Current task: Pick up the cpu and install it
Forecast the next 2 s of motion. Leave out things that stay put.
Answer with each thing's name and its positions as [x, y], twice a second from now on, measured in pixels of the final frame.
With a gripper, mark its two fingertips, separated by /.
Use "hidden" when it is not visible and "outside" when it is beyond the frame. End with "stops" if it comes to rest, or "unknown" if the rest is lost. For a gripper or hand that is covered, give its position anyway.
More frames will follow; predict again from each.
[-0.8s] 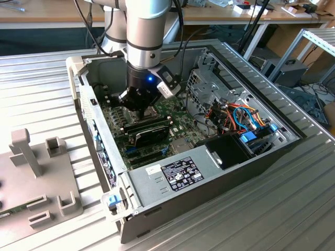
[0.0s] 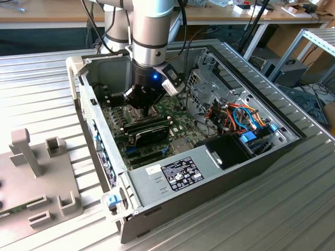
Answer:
gripper: [145, 114]/[145, 114] [143, 111]/[143, 111] [143, 108]/[142, 108] [143, 106]/[143, 106] [144, 102]/[143, 102]

